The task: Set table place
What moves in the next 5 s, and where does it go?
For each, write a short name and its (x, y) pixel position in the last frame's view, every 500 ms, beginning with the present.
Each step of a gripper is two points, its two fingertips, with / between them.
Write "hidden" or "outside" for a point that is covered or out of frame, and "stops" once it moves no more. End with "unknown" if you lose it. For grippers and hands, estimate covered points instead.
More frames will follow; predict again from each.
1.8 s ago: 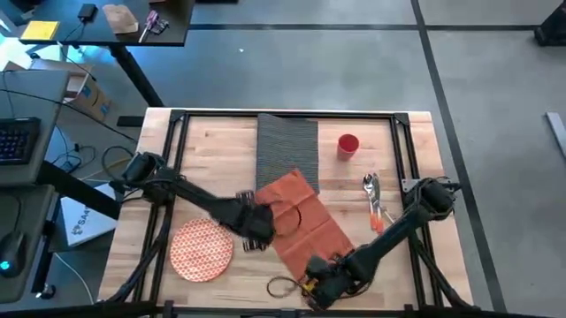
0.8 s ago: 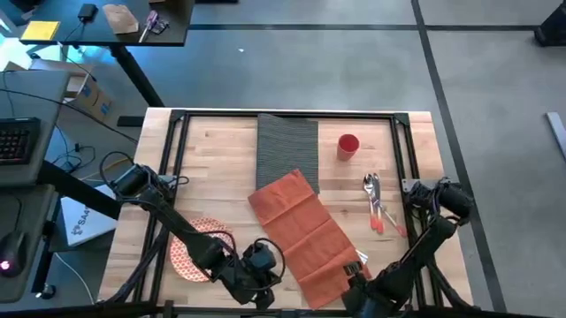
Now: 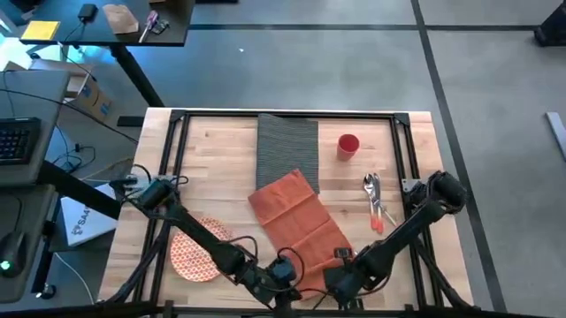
orange cloth napkin: (307, 236) (306, 234) (304, 231) (303, 229) (302, 227) stops
left gripper: (299, 296)/(292, 302) (303, 297)/(300, 301) (298, 290)/(295, 293) (296, 283)/(293, 287) (297, 277)/(294, 281) (297, 275)/(294, 279) (293, 266)/(290, 270) (283, 249)/(280, 253) (274, 232)/(271, 236) (268, 213)/(265, 217) (265, 207)/(262, 210)
right gripper: (337, 278)/(341, 290) (335, 276)/(338, 284) (326, 270)/(328, 275) (322, 267)/(325, 273) (323, 264)/(326, 272) (336, 270)/(340, 278) (344, 268)/(348, 273) (334, 246)/(337, 251) (323, 225)/(326, 229) (314, 204)/(316, 208) (308, 199)/(311, 202)

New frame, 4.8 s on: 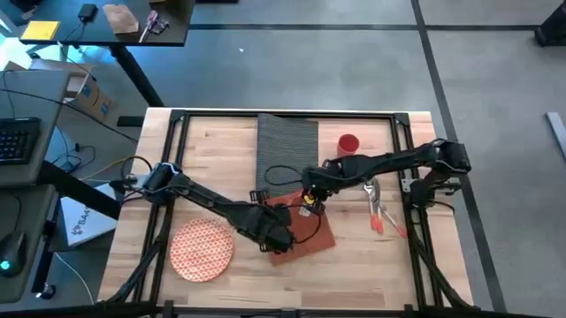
orange cloth napkin: (299, 230) (298, 229) (297, 227) (295, 225) (295, 225) (295, 224) (295, 222) (295, 221) (298, 218) (300, 217) (300, 213)
left gripper: (265, 208)/(263, 211) (264, 206)/(262, 209) (264, 203)/(261, 207) (263, 200)/(260, 204) (268, 211)/(263, 218) (274, 223)/(267, 233) (274, 223)/(268, 232) (271, 216)/(268, 220) (277, 214)/(273, 218) (282, 213)/(278, 217) (282, 211)/(278, 215)
right gripper: (310, 198)/(312, 201) (306, 200)/(309, 203) (305, 198)/(308, 202) (304, 197)/(307, 201) (311, 202)/(314, 208) (317, 208)/(322, 215) (319, 204)/(323, 211) (318, 194)/(321, 199) (318, 192)/(321, 197) stops

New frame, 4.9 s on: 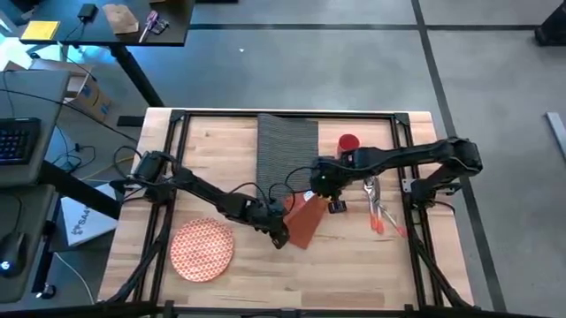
orange cloth napkin: (302, 218) (292, 193) (298, 231) (301, 239) (285, 242) (251, 240) (241, 222) (232, 204) (220, 197) (220, 192) (221, 190)
left gripper: (284, 214)/(280, 218) (272, 200)/(271, 204) (275, 244)/(272, 249) (295, 241)/(292, 245) (293, 237)/(289, 240) (260, 238)/(256, 240) (252, 220)/(248, 222) (245, 202)/(240, 204) (235, 192)/(231, 194) (237, 181)/(233, 185) (236, 180)/(232, 184)
right gripper: (319, 193)/(322, 197) (316, 178)/(317, 183) (329, 215)/(331, 220) (339, 208)/(340, 217) (345, 195)/(346, 207) (344, 191)/(344, 201) (341, 193)/(340, 203) (338, 196)/(337, 205) (325, 201)/(325, 208) (317, 192)/(316, 201) (318, 191)/(316, 201)

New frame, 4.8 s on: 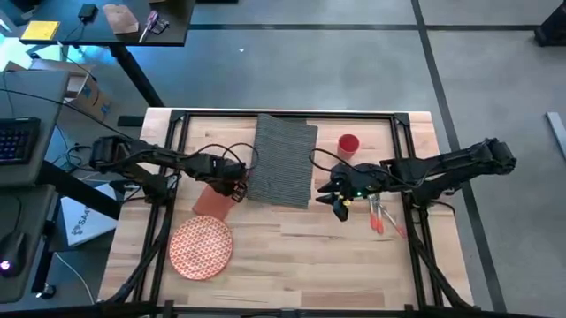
orange-handled fork: (389, 214) (389, 214) (389, 214) (388, 214) (385, 213) (360, 203) (321, 189) (297, 181) (291, 180) (225, 181) (219, 183)
left gripper: (238, 183)/(233, 186) (234, 177)/(230, 181) (243, 170)/(240, 182) (248, 175)/(243, 189) (250, 177)/(245, 192) (263, 178)/(260, 191) (285, 178)/(285, 189) (299, 177)/(301, 185) (294, 183)/(293, 186) (227, 185)/(226, 189) (221, 186)/(220, 190)
right gripper: (317, 190)/(315, 200) (318, 193)/(317, 202) (352, 191)/(353, 202) (365, 194)/(370, 198) (372, 195)/(377, 196) (353, 188)/(356, 190) (319, 176)/(321, 179) (298, 170)/(299, 173) (296, 162)/(297, 175) (311, 171)/(304, 182) (311, 172)/(304, 183)

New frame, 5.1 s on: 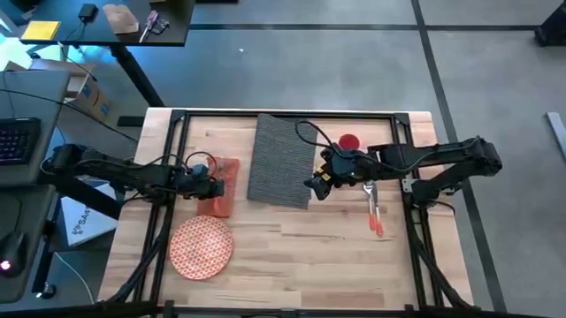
gray striped placemat: (282, 162) (282, 162) (282, 162) (282, 162) (282, 162) (282, 162) (276, 159) (274, 164) (274, 168) (288, 184) (303, 201)
red cup: (348, 147) (348, 147) (348, 147) (348, 147) (348, 147) (348, 147) (348, 147) (348, 147) (348, 147) (358, 146) (374, 146)
left gripper: (219, 186)/(218, 190) (219, 186)/(218, 192) (219, 185)/(218, 198) (260, 191)/(259, 199) (306, 198)/(302, 210) (302, 201)/(299, 208) (291, 192)/(289, 196) (247, 185)/(245, 189) (245, 186)/(243, 190) (246, 202)/(244, 205) (244, 229)/(241, 233)
right gripper: (311, 172)/(304, 183) (311, 172)/(303, 182) (320, 168)/(313, 176) (325, 189)/(319, 197) (338, 179)/(331, 185) (341, 189)/(333, 196) (342, 191)/(335, 199) (315, 184)/(315, 194) (285, 197)/(289, 201) (301, 222)/(305, 225) (322, 242)/(325, 246)

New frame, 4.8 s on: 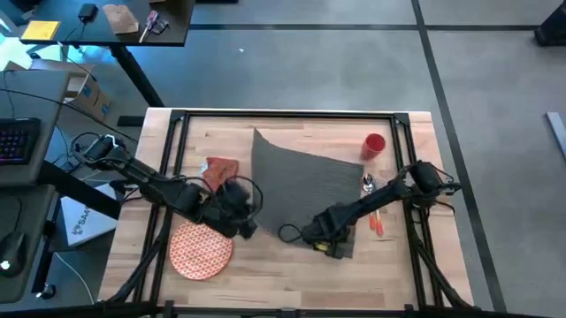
gray striped placemat: (303, 197) (302, 206) (301, 212) (302, 215) (303, 218) (304, 219) stops
red patterned plate: (201, 248) (201, 248) (201, 248) (201, 248) (201, 248) (201, 248) (200, 248) (199, 249) (210, 245) (240, 235) (287, 228)
left gripper: (247, 224)/(244, 228) (240, 236)/(235, 242) (228, 250)/(219, 259) (218, 262)/(204, 272) (214, 268)/(199, 278) (211, 277)/(197, 287) (204, 287)/(191, 296) (199, 288)/(190, 296) (198, 287)/(192, 295) (201, 284)/(198, 293) (203, 281)/(202, 292)
right gripper: (323, 243)/(326, 246) (320, 240)/(324, 245) (311, 234)/(315, 239) (304, 236)/(307, 239) (301, 241)/(305, 245) (282, 234)/(286, 240) (249, 223)/(254, 232) (231, 225)/(236, 231) (228, 221)/(233, 225) (246, 209)/(251, 213) (282, 199)/(287, 201)

